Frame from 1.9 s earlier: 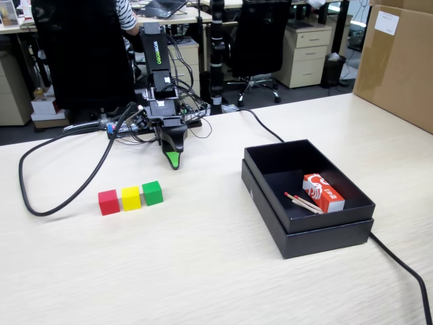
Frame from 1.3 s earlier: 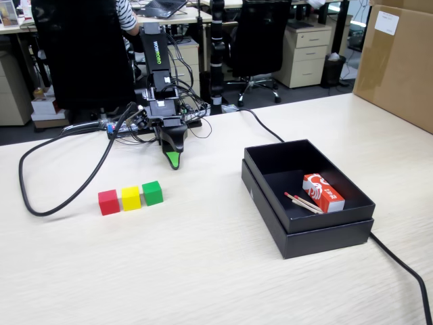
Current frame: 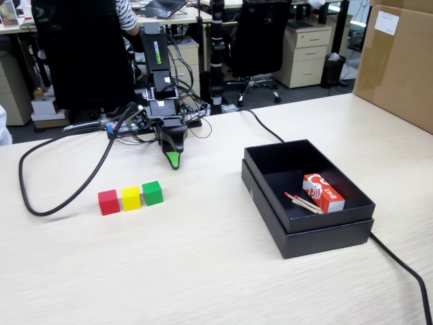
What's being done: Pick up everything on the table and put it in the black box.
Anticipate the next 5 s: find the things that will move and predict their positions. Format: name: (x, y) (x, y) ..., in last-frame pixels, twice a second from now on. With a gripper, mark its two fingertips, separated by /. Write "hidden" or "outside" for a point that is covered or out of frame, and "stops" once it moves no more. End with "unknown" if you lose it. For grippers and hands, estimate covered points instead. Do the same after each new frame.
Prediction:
red cube: (109, 202) (109, 202) (109, 202) (109, 202) (109, 202) (109, 202) (109, 201) (116, 179) (167, 152) (267, 164) (280, 180)
black robot gripper: (175, 169)/(179, 152) (173, 162)/(177, 152) (164, 149)/(167, 146) (147, 145)/(146, 149) (129, 168)/(126, 177) (112, 190)/(106, 204) (109, 199)/(103, 213) (117, 181)/(113, 193) (166, 155)/(169, 161) (261, 166)/(280, 163) (273, 179)/(295, 184)

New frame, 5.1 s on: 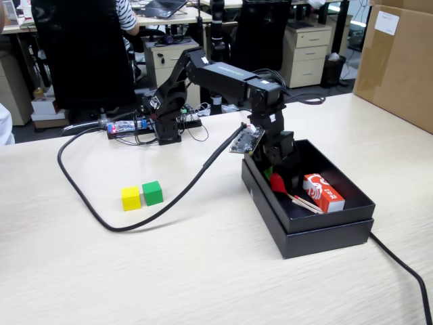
red cube: (279, 183) (282, 193) stops
yellow cube: (131, 198) (131, 198) (131, 198) (131, 198) (131, 198) (131, 198) (128, 179) (214, 149) (276, 145) (284, 162) (291, 179)
black robot gripper: (271, 182)/(293, 190) (275, 160)/(311, 150) (177, 152)/(187, 150) (157, 169)/(160, 174) (137, 187)/(133, 198) (130, 198)/(125, 214) (127, 181)/(123, 193) (209, 156)/(219, 158) (267, 146)/(288, 141) (271, 148)/(297, 142) (275, 151)/(305, 143)

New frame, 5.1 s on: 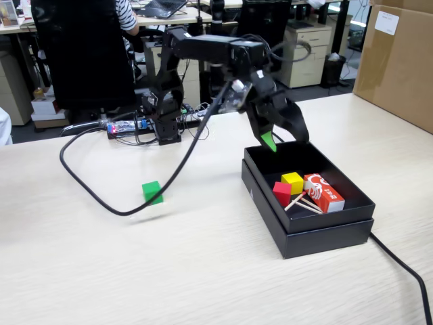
green cube: (153, 193) (153, 193) (153, 193) (153, 193) (153, 193) (163, 172) (237, 150) (281, 155) (275, 178) (273, 186) (273, 186)
black robot gripper: (275, 152)/(306, 144) (211, 154)/(230, 153) (159, 160)/(167, 166) (153, 181)/(157, 191) (152, 191)/(156, 204) (159, 175)/(165, 184) (232, 155)/(247, 157) (275, 159)/(295, 161) (271, 164)/(298, 165) (242, 156)/(265, 151) (194, 144)/(203, 135)

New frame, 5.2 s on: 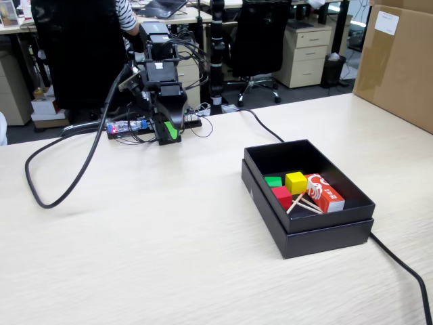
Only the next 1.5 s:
black robot gripper: (175, 139)/(179, 129) (172, 150)/(176, 136) (170, 160)/(174, 144) (167, 171)/(171, 151)

